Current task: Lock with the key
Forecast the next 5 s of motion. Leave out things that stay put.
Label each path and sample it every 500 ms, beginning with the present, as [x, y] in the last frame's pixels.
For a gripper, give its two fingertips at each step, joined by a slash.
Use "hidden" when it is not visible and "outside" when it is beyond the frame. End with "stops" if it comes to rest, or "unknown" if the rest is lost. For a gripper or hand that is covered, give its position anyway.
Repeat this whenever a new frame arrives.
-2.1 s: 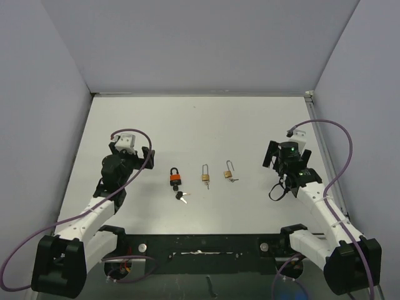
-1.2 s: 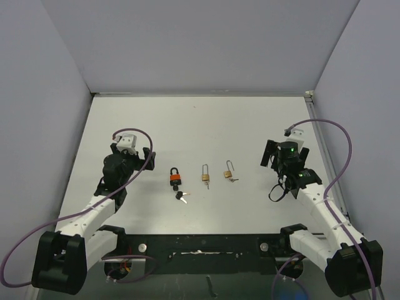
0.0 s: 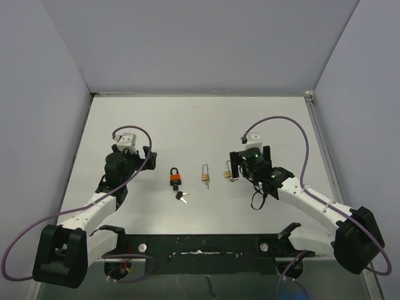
brass padlock: [229, 170] hidden hidden hidden hidden hidden hidden hidden hidden [230, 150] [223, 156]
small silver keys on ring: [233, 179] hidden hidden hidden hidden hidden hidden hidden hidden hidden [229, 170]
robot's left gripper: [135, 151]/[156, 153] [137, 151]/[158, 153] [138, 152]/[159, 153] [138, 152]/[158, 153] [137, 151]/[158, 151] [135, 151]/[156, 151] [134, 151]/[155, 151] [133, 151]/[154, 151] [137, 151]/[157, 150] [163, 134]/[176, 137] [195, 141]/[195, 152]
robot's right gripper: [236, 167]/[259, 163] [227, 173]/[244, 168] [221, 176]/[234, 172] [221, 176]/[232, 172] [223, 174]/[234, 172] [224, 173]/[235, 172] [222, 175]/[233, 172] [223, 175]/[229, 173] [226, 168]/[232, 166] [230, 153]/[235, 150] [225, 167]/[228, 161]

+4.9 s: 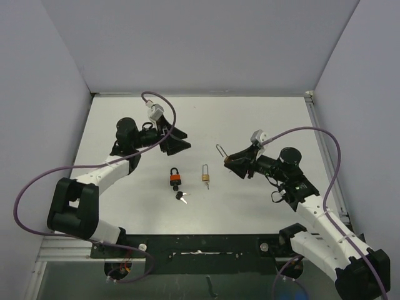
brass padlock: [223, 154] [221, 164] [220, 164] [219, 164] [219, 163] [219, 163] [219, 162] [218, 160] [217, 158] [216, 156] [214, 156]
small silver keys on ring: [229, 168] [229, 177] hidden hidden [226, 176] [227, 175] [227, 174] [226, 172] [222, 169] [219, 165] [218, 165]
robot's left gripper: [188, 135]/[191, 144] [202, 147]/[201, 158] [211, 155]/[210, 163] [211, 153]/[211, 161] [211, 154]/[211, 159] [212, 155]/[211, 160] [212, 155]/[212, 156] [212, 155]/[212, 156] [210, 152]/[210, 154] [212, 147]/[213, 149] [210, 152]/[211, 153]
robot's right gripper: [226, 163]/[229, 157] [225, 172]/[227, 166] [224, 173]/[226, 165] [223, 173]/[225, 166] [223, 173]/[224, 166] [221, 171]/[223, 164] [221, 170]/[223, 163] [220, 169]/[223, 163] [220, 164]/[228, 149] [219, 163]/[226, 150] [217, 162]/[222, 150]

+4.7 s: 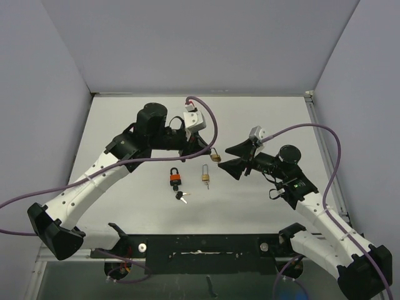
robot's right gripper: [219, 163]/[225, 151] [214, 162]/[217, 151] [207, 164]/[210, 157] [208, 163]/[210, 158] [208, 164]/[209, 161] [210, 167]/[211, 163] [212, 165]/[213, 161] [212, 164]/[212, 160] [210, 165]/[211, 161] [212, 162]/[213, 157] [214, 158]/[215, 154]

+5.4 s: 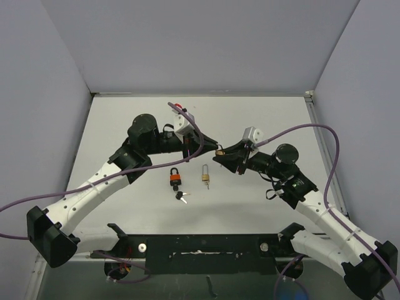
brass padlock: [219, 151] [223, 148] [223, 151] [215, 147] [214, 144] [217, 141] [218, 141] [218, 137] [217, 129] [218, 127] [225, 150]
small silver keys on ring: [221, 162] [223, 159] [224, 164] [214, 160] [215, 154] [219, 154] [221, 153] [221, 155] [221, 159] [229, 162] [246, 160]
robot's left gripper: [218, 147]/[219, 149] [222, 146]/[223, 148] [224, 150]/[225, 151] [213, 139]/[214, 140] [212, 137]/[213, 138] [215, 132]/[216, 133] [216, 133]/[216, 134] [217, 133]/[217, 134] [218, 131]/[219, 132] [212, 110]/[213, 111] [223, 154]/[224, 154]
robot's right gripper: [214, 155]/[216, 151] [216, 152]/[218, 148] [217, 154]/[223, 142] [228, 154]/[246, 141] [228, 167]/[237, 161] [217, 160]/[226, 152] [215, 159]/[224, 150] [219, 153]/[220, 151] [220, 155]/[221, 154] [225, 167]/[226, 166] [251, 157]/[253, 157]

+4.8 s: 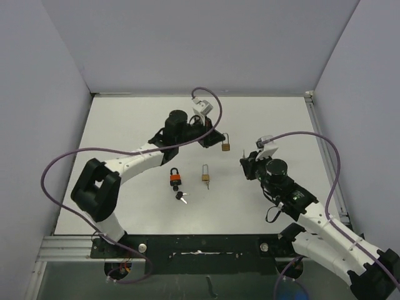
brass padlock: [226, 143] [224, 162] [232, 164] [233, 164] [232, 163] hidden hidden [232, 163] hidden [232, 163] [232, 163]
small silver keys on ring: [243, 156] [252, 166] [247, 169] [246, 168] [246, 167] hidden hidden hidden hidden hidden [246, 167]
robot's left gripper: [224, 136]/[224, 137] [223, 157]/[224, 157] [231, 158]/[232, 158] [230, 155]/[233, 156] [225, 152]/[229, 153] [216, 147]/[221, 149] [194, 146]/[195, 146] [181, 136]/[182, 137] [178, 140]/[179, 140] [172, 144]/[173, 144] [172, 144]/[173, 144]
robot's right gripper: [242, 160]/[243, 159] [252, 164]/[254, 164] [247, 165]/[248, 165] [242, 161]/[250, 161] [247, 149]/[250, 149] [247, 145]/[248, 145] [222, 160]/[230, 156] [208, 161]/[225, 153] [204, 159]/[217, 154] [202, 175]/[216, 169] [200, 177]/[214, 171]

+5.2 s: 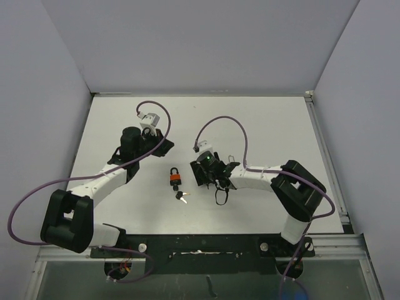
long-shackle brass padlock with key: [206, 175] hidden hidden hidden [219, 151] [220, 156] stops
robot's left gripper: [172, 143]/[173, 144] [173, 143]/[174, 143] [173, 144]/[174, 144] [176, 143]/[177, 143] [192, 134]/[193, 135] [209, 142]/[209, 144] [209, 147]/[208, 150] [210, 147]/[210, 151] [211, 148]/[210, 152] [213, 151]/[212, 155] [214, 152]/[213, 154]
robot's right gripper: [199, 177]/[212, 172] [201, 178]/[211, 174] [202, 178]/[209, 176] [210, 167]/[217, 164] [219, 156]/[225, 151] [222, 164]/[225, 156] [222, 168]/[225, 159] stops

